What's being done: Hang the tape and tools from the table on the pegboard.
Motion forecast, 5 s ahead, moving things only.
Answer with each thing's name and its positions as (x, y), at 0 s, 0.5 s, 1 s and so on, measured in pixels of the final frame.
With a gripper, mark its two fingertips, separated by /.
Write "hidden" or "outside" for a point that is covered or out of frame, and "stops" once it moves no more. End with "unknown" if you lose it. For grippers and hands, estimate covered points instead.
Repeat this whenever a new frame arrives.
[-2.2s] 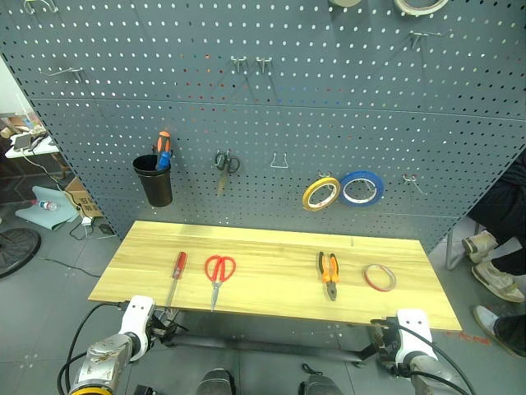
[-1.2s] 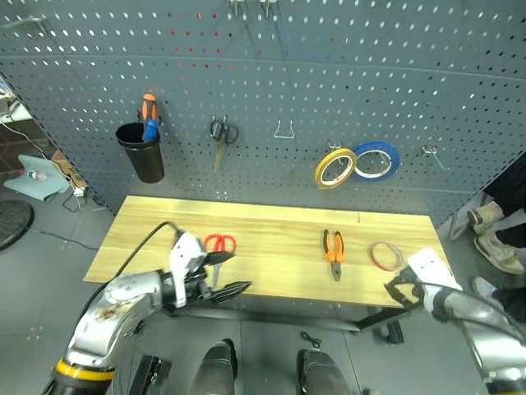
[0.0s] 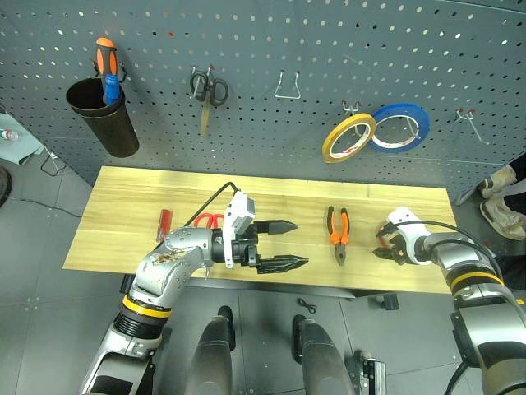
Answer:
red tape roll: (394, 235) (396, 235) (468, 170) (478, 153) (468, 152) (461, 139) (474, 144) (474, 144) (470, 143) (466, 142) (479, 143)
orange and black pliers: (339, 235) (342, 236) (339, 234) (339, 234) (340, 235) (337, 232) (342, 235) (342, 235) (342, 235) (342, 235) (316, 124)
left gripper: (298, 226)/(309, 260) (302, 227)/(312, 261) (325, 178)/(337, 203) (329, 160)/(344, 180) (327, 154)/(344, 170) (250, 226)/(260, 245) (238, 234)/(249, 253) (238, 231)/(249, 251) (239, 230)/(250, 249) (239, 228)/(250, 248) (224, 155)/(233, 163)
right gripper: (382, 230)/(372, 252) (383, 237)/(380, 246) (445, 182)/(440, 186) (460, 168)/(452, 173) (459, 168)/(448, 174) (359, 208)/(340, 228) (343, 217)/(325, 230) (344, 221)/(328, 230) (344, 223)/(330, 230) (344, 225)/(333, 230) (321, 117)/(298, 121)

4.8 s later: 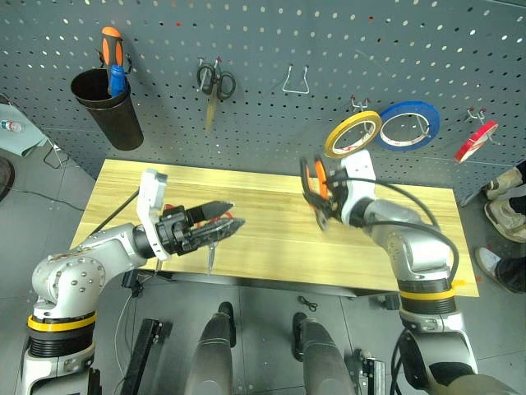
orange and black pliers: (316, 192) (315, 21) (316, 33) (312, 43) (316, 64) (312, 63) (312, 63) (308, 62) (303, 61) (308, 62) (310, 63)
red-handled scissors: (215, 236) (218, 235) (217, 235) (218, 234) (219, 233) (219, 234) (219, 233) (219, 233) (224, 228) (225, 168) (216, 118)
left gripper: (234, 204)/(245, 221) (208, 81)/(216, 77) (212, 89)/(219, 86) (215, 92)/(222, 90) (218, 99)/(225, 96) (208, 206)/(234, 210) (199, 242)/(227, 242) (202, 243)/(234, 244) (215, 239)/(224, 240) (212, 184)/(220, 187) (203, 140)/(212, 145)
right gripper: (324, 184)/(305, 193) (316, 16)/(287, 14) (322, 27)/(296, 24) (328, 28)/(291, 36) (341, 30)/(288, 45) (323, 131)/(291, 157) (304, 197)/(290, 230) (304, 206)/(292, 241) (305, 200)/(291, 233) (302, 124)/(275, 165) (305, 92)/(274, 132)

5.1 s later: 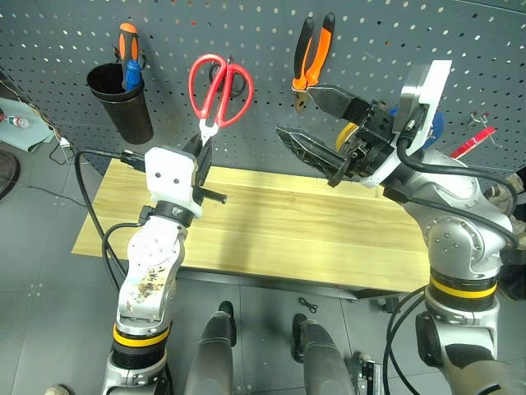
red tape roll: (472, 143) (469, 146) (463, 144) (475, 148) (480, 145) (483, 148) (488, 151) (490, 154) (482, 154) (486, 155) (476, 157)
orange and black pliers: (311, 63) (310, 66) (305, 67) (316, 64) (317, 57) (325, 58) (329, 62) (332, 65) (330, 65) (329, 67) (323, 74)
red-handled scissors: (214, 109) (223, 128) (223, 101) (228, 95) (226, 89) (233, 90) (238, 92) (242, 95) (239, 95) (240, 95) (240, 103)
red-handled screwdriver: hidden hidden hidden (172, 230) (169, 224) (173, 197) hidden hidden (130, 33) (136, 64) (138, 73)
left gripper: (201, 132)/(210, 137) (208, 148)/(225, 153) (163, 213)/(200, 213) (143, 218)/(174, 218) (159, 211)/(178, 212) (174, 181)/(182, 182) (144, 80)/(153, 81) (121, 1)/(131, 1) (124, 7)/(136, 8) (118, 16)/(178, 35) (186, 135)/(231, 155)
right gripper: (306, 88)/(275, 128) (299, 113)/(273, 153) (283, 182)/(262, 217) (274, 179)/(258, 214) (280, 174)/(263, 209) (275, 146)/(255, 182) (278, 82)/(251, 113) (282, 32)/(250, 60) (296, 42)/(263, 69) (305, 107)/(277, 137) (331, 189)/(307, 208)

